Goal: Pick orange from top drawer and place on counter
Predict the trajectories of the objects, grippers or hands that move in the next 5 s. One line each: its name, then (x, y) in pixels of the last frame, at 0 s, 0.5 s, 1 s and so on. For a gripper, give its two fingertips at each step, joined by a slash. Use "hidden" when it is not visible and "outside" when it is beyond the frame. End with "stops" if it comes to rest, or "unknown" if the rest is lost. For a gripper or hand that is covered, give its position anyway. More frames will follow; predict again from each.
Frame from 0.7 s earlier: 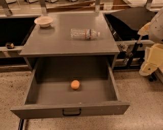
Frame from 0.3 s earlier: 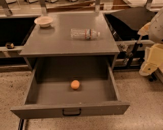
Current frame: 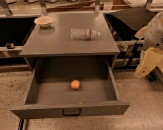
orange: (75, 85) (75, 85) (75, 85) (75, 85) (75, 85) (75, 85) (75, 85) (75, 85) (77, 83) (82, 75) (90, 57)
robot gripper: (138, 76)/(136, 36) (121, 86)/(120, 48) (105, 90)/(104, 54) (90, 91)/(88, 59) (83, 93)/(82, 65) (78, 95)/(79, 69) (74, 95)/(76, 71) (73, 92)/(74, 77) (75, 88)/(75, 77) (80, 80)/(80, 70) (88, 63)/(87, 52)

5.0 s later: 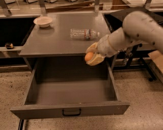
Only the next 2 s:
orange: (90, 57) (88, 43) (84, 39) (80, 40) (77, 43)
robot gripper: (88, 63)/(87, 52) (87, 49)/(84, 39) (83, 44)/(81, 35) (78, 45)/(77, 36) (76, 48)/(76, 40)

